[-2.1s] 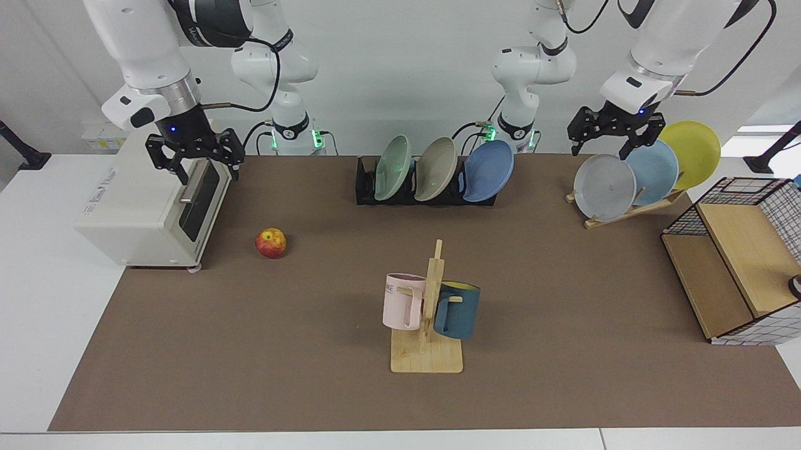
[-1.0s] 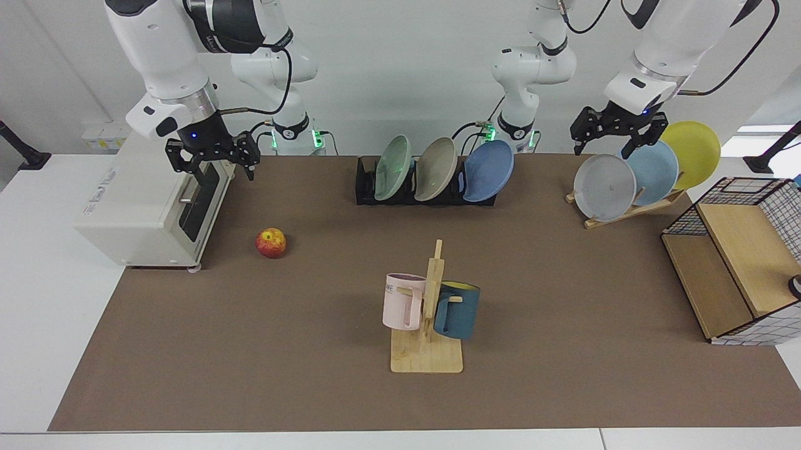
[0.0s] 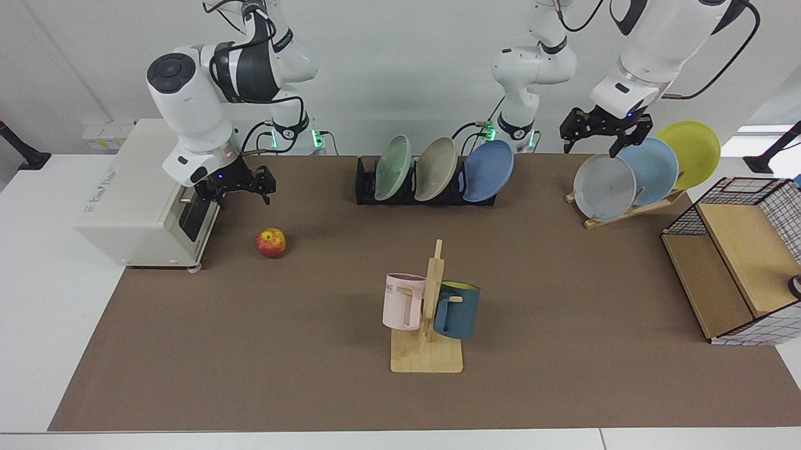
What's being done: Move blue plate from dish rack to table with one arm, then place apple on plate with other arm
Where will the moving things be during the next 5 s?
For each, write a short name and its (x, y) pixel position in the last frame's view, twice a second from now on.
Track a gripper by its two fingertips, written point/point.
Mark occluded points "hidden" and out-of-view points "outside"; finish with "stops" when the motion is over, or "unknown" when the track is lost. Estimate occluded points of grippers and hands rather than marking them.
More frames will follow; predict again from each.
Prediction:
blue plate: (487, 171) (487, 171) (487, 171) (483, 170) (496, 166) (508, 167) (506, 186) (455, 239) (430, 250) (422, 255) (422, 255)
red apple: (270, 243) (270, 243) (270, 243) (270, 243) (270, 243) (269, 241) (262, 230) (251, 214) (270, 210) (280, 208) (309, 204)
left gripper: (224, 207)/(269, 204) (237, 228)/(279, 224) (242, 237)/(283, 233) (253, 248)/(288, 244) (254, 249)/(288, 245) (253, 246)/(287, 244) (245, 235)/(282, 232) (234, 218)/(272, 215) (252, 214)/(290, 213) (261, 212)/(300, 211) (290, 206)/(329, 208)
right gripper: (566, 153)/(613, 156) (522, 168)/(561, 174) (505, 165)/(541, 173) (494, 155)/(507, 160) (507, 146)/(518, 152) (522, 145)/(534, 152) (528, 168)/(535, 176) (482, 227)/(484, 235) (454, 238)/(458, 246) (450, 239)/(469, 250) (485, 221)/(519, 230)

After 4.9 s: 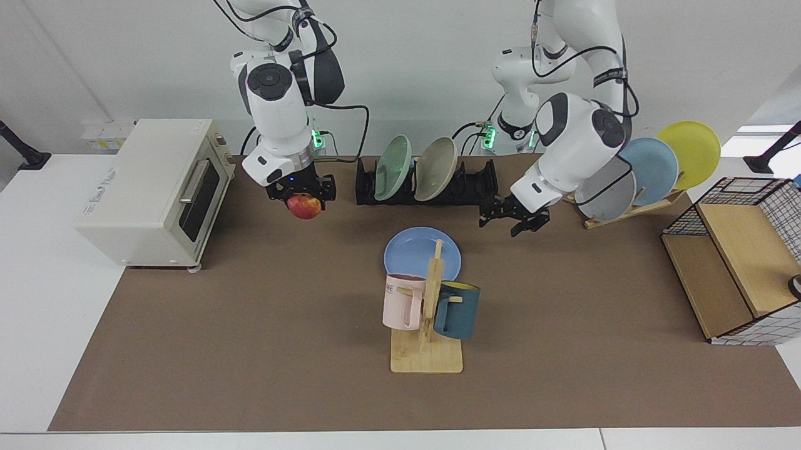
red apple: (304, 204) (350, 207) (390, 219) (410, 232) (421, 240) (420, 244) stops
left gripper: (285, 206)/(324, 207) (333, 209)/(369, 211) (374, 219)/(409, 223) (394, 232)/(427, 236) (406, 239)/(439, 243) (404, 242)/(437, 245) (404, 234)/(443, 239) (336, 234)/(379, 236) (259, 236)/(304, 234) (210, 213)/(258, 211) (199, 192)/(248, 189)
right gripper: (481, 225)/(513, 235) (525, 184)/(569, 191) (548, 167)/(594, 174) (552, 164)/(600, 170) (554, 165)/(601, 171) (556, 165)/(604, 171) stops

